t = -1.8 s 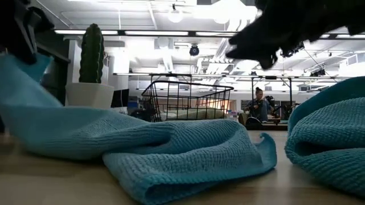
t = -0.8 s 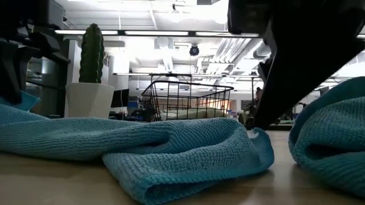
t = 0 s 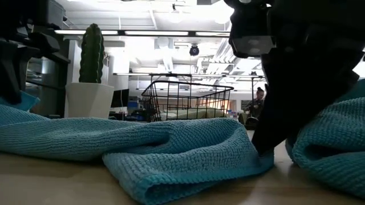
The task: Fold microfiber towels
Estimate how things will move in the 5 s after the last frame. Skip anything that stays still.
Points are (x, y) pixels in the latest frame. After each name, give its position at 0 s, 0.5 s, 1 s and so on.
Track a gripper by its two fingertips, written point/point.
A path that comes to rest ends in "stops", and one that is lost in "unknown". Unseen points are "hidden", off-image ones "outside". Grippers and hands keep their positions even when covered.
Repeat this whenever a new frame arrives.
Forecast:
teal microfiber towel: (143, 148) (137, 142) (180, 108) (161, 77) (170, 60) (172, 58) (175, 56) (172, 81) (165, 122) (163, 137) (163, 143)
robot's left gripper: (14, 85)/(14, 85) (32, 68)/(32, 68) (91, 2)/(91, 2) outside outside outside (101, 2)/(101, 2) (91, 19)/(91, 19) (3, 92)/(3, 92) outside (9, 40)/outside
robot's right gripper: (253, 149)/(257, 149) (254, 114)/(254, 114) (248, 28)/(248, 28) (242, 5)/(242, 5) outside outside outside (270, 11)/(270, 11) (308, 86)/(308, 86) (331, 102)/(325, 104) (302, 50)/(292, 52)

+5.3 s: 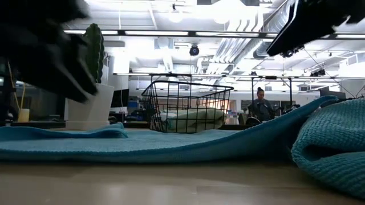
robot's left gripper: (96, 78)/(86, 83) (122, 112)/(115, 123) (126, 95)/(122, 107) (93, 87)/(89, 100) (64, 75)/(61, 87) (67, 85)/(56, 87) (88, 76)/(72, 68) (75, 113)/(70, 105) (70, 118)/(65, 111) stops
robot's right gripper: (269, 53)/(268, 51) (263, 61)/(264, 58) (262, 60)/(263, 58) (263, 61)/(263, 58) (260, 61)/(262, 59) (271, 105)/(277, 102) (251, 119)/(260, 130) (238, 134)/(250, 146) (220, 118)/(229, 130) (214, 94)/(219, 106) (273, 122)/(277, 122)

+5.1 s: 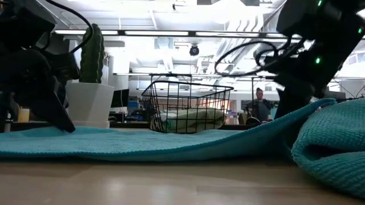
robot's right gripper: (274, 126)/(278, 125) (235, 142)/(236, 141) (196, 100)/(196, 100) (180, 98)/(183, 100) (164, 119)/(180, 130) (160, 112)/(175, 127) (164, 116)/(181, 132) (159, 110)/(177, 128) (157, 107)/(175, 125) (161, 110)/(176, 122) (166, 133)/(170, 136)

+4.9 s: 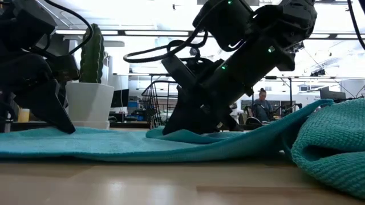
teal microfiber towel: (161, 143) (165, 141) (171, 136) (171, 136) (171, 136) (171, 135) (172, 131) (171, 124) (162, 116) (159, 112) (161, 112)
robot's left gripper: (71, 121)/(67, 115) (71, 121)/(67, 115) (92, 95)/(91, 91) (66, 110)/(73, 110) (67, 121)/(74, 124) (73, 123)/(75, 124) (71, 110)/(71, 110) (85, 76)/(85, 76) (88, 66)/(88, 66) (89, 59)/(89, 59) (85, 55)/(85, 55)
robot's right gripper: (166, 135)/(172, 139) (175, 104)/(175, 104) (214, 91)/(214, 91) (220, 94)/(220, 94) (220, 95)/(220, 95) (220, 95)/(220, 95) (226, 86)/(226, 86) (236, 75)/(236, 75) (230, 75)/(230, 75) (229, 69)/(229, 69) (234, 66)/(234, 66)

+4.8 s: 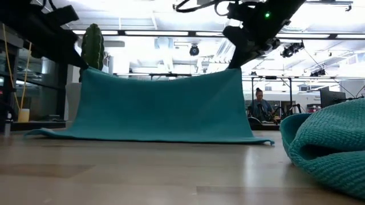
teal microfiber towel: (160, 112) (164, 112) (163, 117) (164, 108) (164, 110) (164, 117) (163, 123) (161, 127) (160, 132) stops
robot's left gripper: (87, 58)/(87, 58) (80, 52)/(80, 52) (85, 57)/(85, 58) (93, 54)/(93, 54) (93, 59)/(93, 59) (91, 63)/(91, 63) (82, 75)/(82, 75) (76, 84)/(76, 84) (71, 82)/(67, 87) (79, 76)/(80, 81) (82, 102)/(83, 104)
robot's right gripper: (230, 69)/(230, 69) (254, 78)/(254, 78) (257, 81)/(257, 81) (241, 62)/(241, 62) (249, 72)/(249, 72) (253, 82)/(253, 82) (256, 99)/(256, 99) (252, 102)/(252, 102) (241, 88)/(246, 87) (258, 95)/(264, 91) (255, 94)/(262, 90)

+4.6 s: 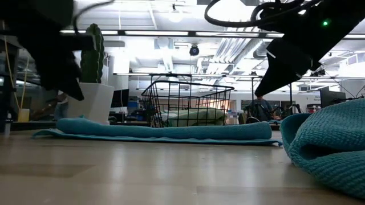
robot's left gripper: (79, 84)/(81, 88) (83, 104)/(84, 104) (83, 108)/(83, 108) (67, 109)/(67, 109) (53, 100)/(53, 100) (71, 65)/(71, 65) (86, 64)/(86, 64) (83, 67)/(83, 67) (81, 68)/(81, 68) (105, 66)/(105, 66) (99, 104)/(101, 107)
robot's right gripper: (256, 94)/(263, 91) (255, 94)/(262, 90) (255, 94)/(262, 90) (255, 94)/(262, 90) (268, 107)/(276, 102) (280, 130)/(282, 131) (261, 134)/(262, 134) (244, 119)/(244, 119) (273, 130)/(273, 130) (251, 93)/(251, 93) (247, 93)/(247, 93)

